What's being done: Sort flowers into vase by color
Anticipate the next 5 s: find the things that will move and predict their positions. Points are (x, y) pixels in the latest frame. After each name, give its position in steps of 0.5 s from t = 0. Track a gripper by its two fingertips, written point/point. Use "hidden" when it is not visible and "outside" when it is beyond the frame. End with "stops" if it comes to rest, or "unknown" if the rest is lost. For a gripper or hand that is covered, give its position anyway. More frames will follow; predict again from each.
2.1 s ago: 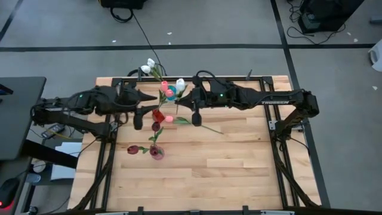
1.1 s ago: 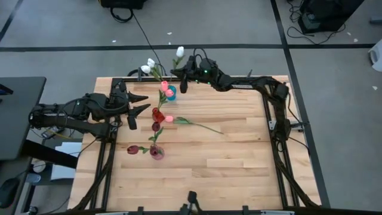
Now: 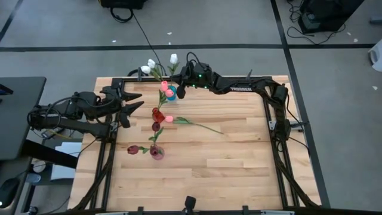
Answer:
white tulip: (173, 69) (174, 74) (175, 78) stops
pink tulip: (190, 124) (190, 124) (190, 124) (190, 124) (190, 124) (193, 123) (197, 122) (201, 122) (197, 112) (175, 105) (163, 97)
robot's left gripper: (142, 95)/(144, 102) (142, 95)/(144, 102) (142, 94)/(144, 101) (140, 95)/(142, 101) (138, 101)/(141, 107) (138, 102)/(140, 108) (138, 102)/(140, 108) (138, 100)/(140, 106) (146, 106)/(146, 114) (153, 98)/(155, 105) (159, 100)/(161, 107)
robot's right gripper: (170, 77)/(170, 77) (169, 82)/(170, 79) (171, 88)/(173, 81) (181, 84)/(182, 75) (194, 115)/(195, 108) (195, 127)/(195, 120) (195, 125)/(196, 122) (206, 123)/(206, 123) (207, 118)/(207, 118) (176, 108)/(176, 108) (165, 101)/(165, 101)

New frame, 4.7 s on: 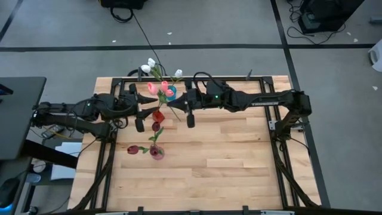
pink tulip: (163, 100) (164, 95) (163, 96) (161, 97) (156, 96) (150, 96) (149, 97) (147, 98) (147, 97) (154, 101) (163, 105)
robot's left gripper: (157, 100)/(159, 107) (163, 100)/(164, 108) (164, 99)/(165, 103) (162, 104)/(162, 104) (144, 101)/(144, 101) (150, 101)/(150, 101) (149, 102)/(149, 102) (148, 103)/(148, 103) (150, 103)/(150, 103) (154, 107)/(154, 108) (153, 107)/(156, 111)
robot's right gripper: (168, 105)/(168, 105) (163, 99)/(163, 99) (163, 98)/(163, 98) (164, 105)/(163, 100) (181, 111)/(181, 104) (196, 120)/(196, 113) (204, 121)/(205, 115) (204, 123)/(204, 117) (200, 125)/(201, 119) stops

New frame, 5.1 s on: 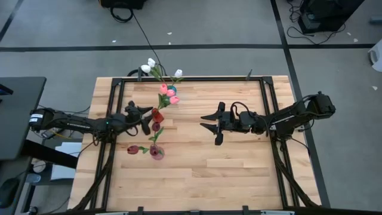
robot's left gripper: (153, 108)/(156, 113) (156, 116)/(158, 122) (153, 118)/(154, 124) (147, 116)/(148, 122) stops
robot's right gripper: (200, 123)/(200, 118) (211, 118)/(211, 112) (224, 113)/(225, 107) (231, 109)/(232, 105) (237, 109)/(238, 106) stops

